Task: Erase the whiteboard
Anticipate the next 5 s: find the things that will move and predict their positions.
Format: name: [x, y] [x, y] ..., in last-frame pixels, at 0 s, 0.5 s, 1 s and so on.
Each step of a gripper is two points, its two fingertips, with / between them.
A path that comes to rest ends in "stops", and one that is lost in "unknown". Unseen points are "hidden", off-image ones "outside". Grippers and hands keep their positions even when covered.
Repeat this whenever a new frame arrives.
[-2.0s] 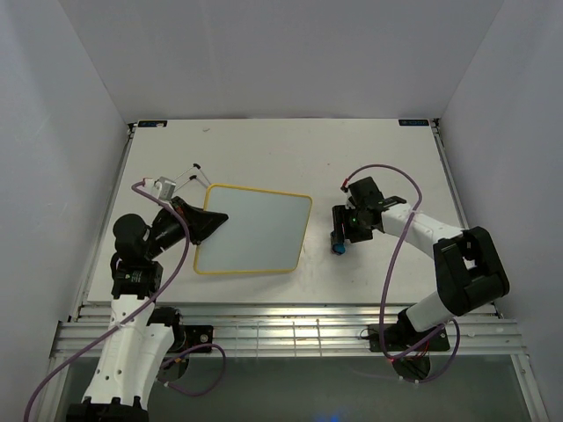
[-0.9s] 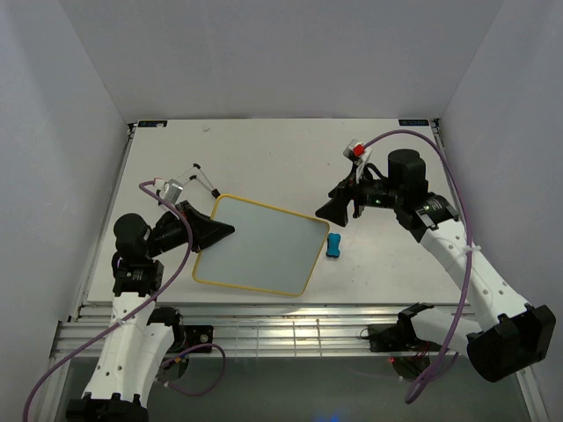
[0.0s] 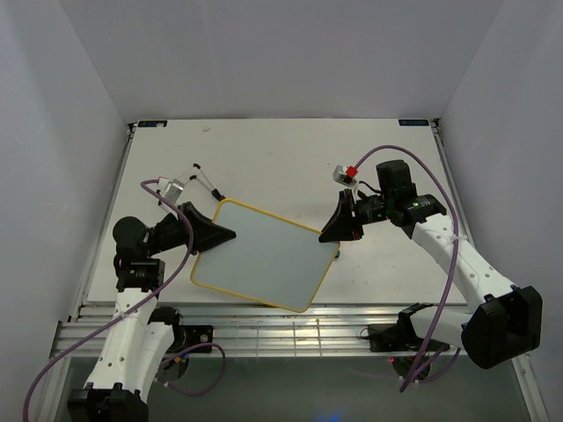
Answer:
yellow-framed whiteboard: [264, 255] [264, 255] [265, 256] [267, 253] [260, 227] [232, 171] [199, 150] [201, 160] [193, 170] [189, 175] [189, 176]
robot's left gripper: [236, 231]/[236, 231] [236, 229]/[236, 229] [237, 230]/[237, 230] [237, 230]/[237, 230] [231, 210]/[231, 210] [206, 159]/[206, 159] [178, 140]/[178, 140] [179, 152]/[179, 152] [169, 164]/[169, 164] [163, 168]/[164, 169] [162, 172]/[163, 172]
robot's right gripper: [318, 237]/[318, 235] [318, 235]/[318, 234] [318, 236]/[318, 234] [317, 235]/[317, 233] [311, 222]/[324, 210] [335, 209]/[356, 197] [330, 225]/[350, 213] [321, 235]/[340, 220] [320, 236]/[339, 220] [319, 238]/[337, 222] [318, 241]/[335, 223]

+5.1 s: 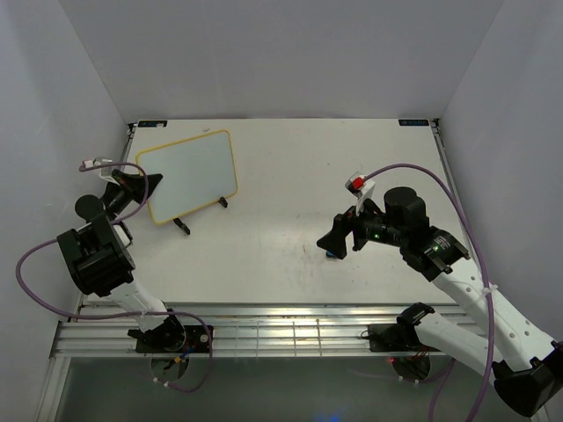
yellow-framed whiteboard: [189, 176] [189, 178] [188, 180] [187, 181] [182, 185] [178, 188] stops
robot's left gripper: [159, 175]/[160, 175] [157, 187]/[157, 187] [158, 189]/[158, 189] [157, 194]/[158, 194] [153, 200]/[153, 200] [150, 203]/[150, 203] [142, 203]/[149, 205] [137, 202]/[150, 204] [115, 197]/[132, 195] [136, 168]/[156, 160] [157, 205]/[186, 200]
robot's right gripper: [317, 242]/[335, 224] [316, 245]/[333, 227] [316, 246]/[332, 228] [315, 247]/[331, 229] [316, 248]/[331, 230] [316, 249]/[331, 230] [316, 249]/[331, 230] [315, 249]/[330, 231] [315, 250]/[330, 230] [324, 237]/[346, 222] [363, 223]/[395, 218]

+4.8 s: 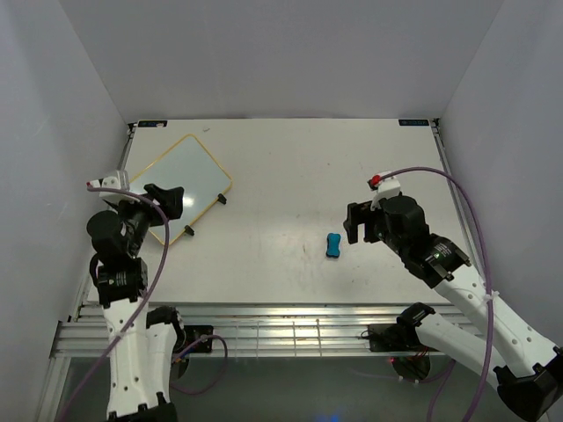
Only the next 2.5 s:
robot's left gripper: [153, 192]/[180, 187] [158, 219]/[188, 215] [147, 228]/[178, 219] [142, 227]/[174, 218] [143, 226]/[175, 218] [147, 222]/[179, 217]
robot's right gripper: [345, 223]/[373, 215] [387, 221]/[422, 219] [405, 230]/[441, 229] stops

